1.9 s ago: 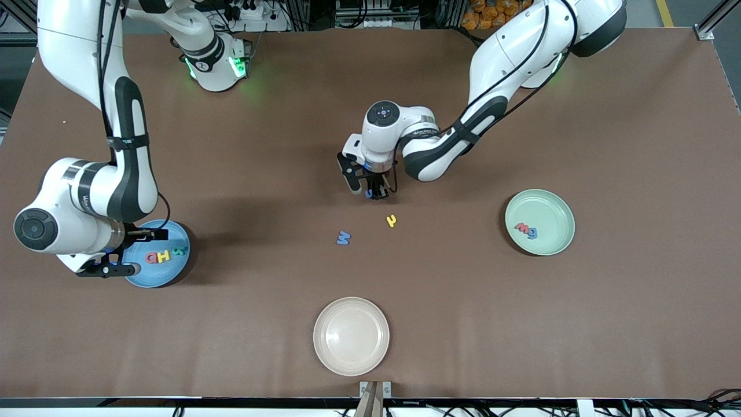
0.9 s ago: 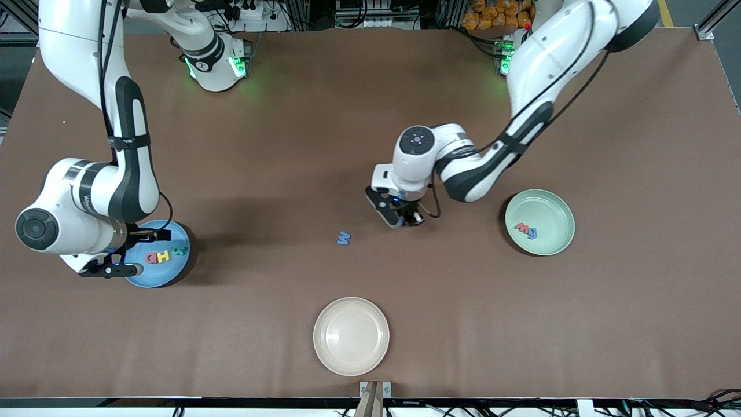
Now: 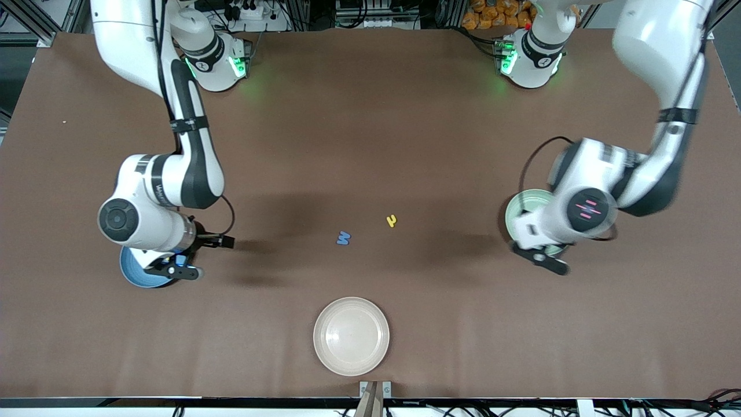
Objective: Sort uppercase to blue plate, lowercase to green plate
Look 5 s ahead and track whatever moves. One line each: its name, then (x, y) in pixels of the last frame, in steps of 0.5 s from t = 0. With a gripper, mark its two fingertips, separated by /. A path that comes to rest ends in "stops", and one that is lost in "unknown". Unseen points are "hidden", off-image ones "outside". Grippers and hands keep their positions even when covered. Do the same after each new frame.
robot's left gripper: (530, 229)/(540, 233) (553, 229)/(562, 233) (539, 230)/(548, 233) (539, 231)/(552, 236) (549, 238)/(572, 247) (567, 239)/(596, 250) (568, 240)/(598, 250) (571, 240)/(601, 248) (568, 235)/(599, 244) (567, 235)/(597, 243) (546, 228)/(573, 234)
robot's right gripper: (196, 239)/(228, 243) (213, 242)/(244, 246) (228, 244)/(258, 249) (256, 246)/(285, 255) (288, 251)/(316, 260) (308, 250)/(336, 259) (324, 243)/(352, 251) (329, 238)/(357, 246) (334, 241)/(349, 245) (332, 242)/(343, 245) (288, 249)/(299, 251)

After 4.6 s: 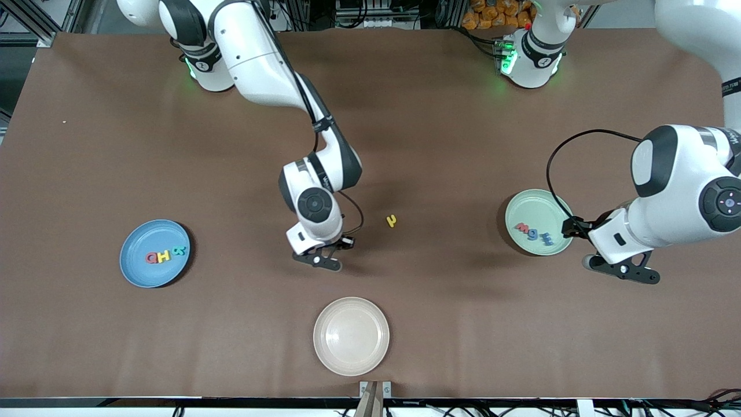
robot's left gripper: (566, 235)/(596, 242) (538, 227)/(565, 233) (494, 214)/(521, 223) (460, 209)/(485, 221) (433, 209)/(455, 223) (412, 207)/(430, 223) (398, 203)/(414, 221) (389, 199)/(405, 216) (388, 207)/(410, 210) (387, 215)/(408, 209) (383, 218)/(403, 211)
robot's right gripper: (328, 243)/(339, 246) (281, 249)/(292, 251) (224, 255)/(236, 253) (169, 253)/(182, 249) (138, 251)/(150, 246) (121, 253)/(151, 242) (117, 253)/(150, 241) (116, 251)/(148, 240) (131, 238)/(162, 226) (126, 234)/(158, 223) (119, 232)/(151, 220)

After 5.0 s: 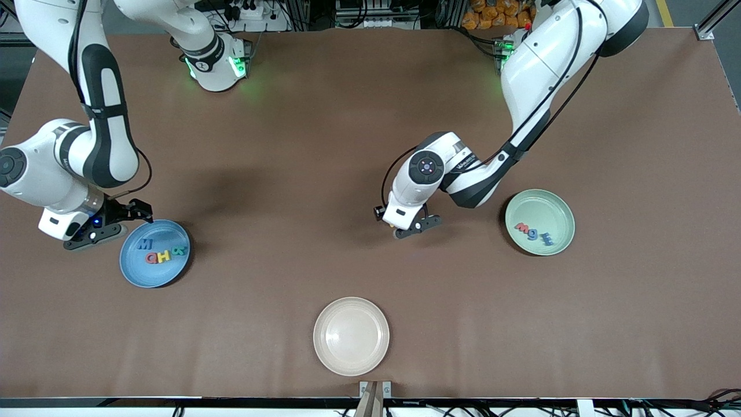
robot's left gripper: (383, 218)/(403, 211) (383, 221)/(402, 213) (382, 221)/(401, 213) (386, 221)/(399, 215) (387, 221)/(399, 215) (388, 220)/(396, 217) (391, 220)/(398, 217) (413, 218)/(421, 215) (455, 221)/(464, 221) (513, 226)/(523, 226) (528, 217)/(537, 218)
robot's right gripper: (119, 232)/(151, 220) (132, 229)/(160, 218) (135, 231)/(163, 219) (101, 237)/(133, 228) (85, 227)/(118, 220) (78, 216)/(115, 214) (44, 186)/(86, 183) (15, 158)/(62, 155) (32, 154)/(82, 148) (36, 162)/(86, 155) (36, 160)/(85, 153)

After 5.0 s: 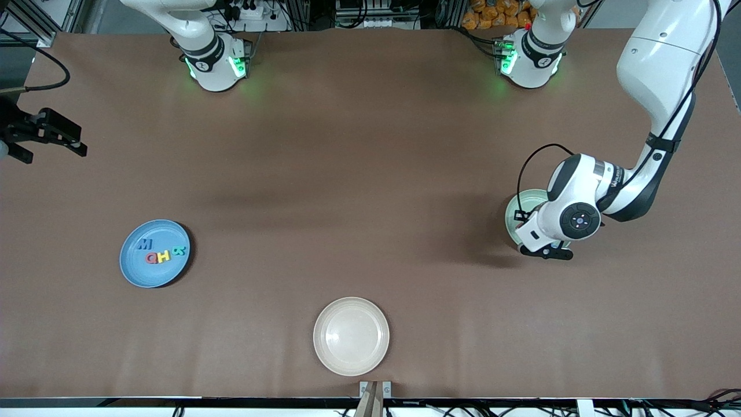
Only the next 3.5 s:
robot's left gripper: (528, 217)/(537, 218) (536, 221)/(554, 222) (558, 238)/(582, 237) (584, 233)/(625, 229) (602, 217)/(648, 213) (610, 201)/(658, 197) (613, 198)/(662, 193) (615, 195)/(660, 189)
robot's right gripper: (36, 160)/(85, 153) (36, 155)/(85, 148) (38, 153)/(87, 147) (34, 147)/(83, 141) (29, 142)/(79, 136) stops

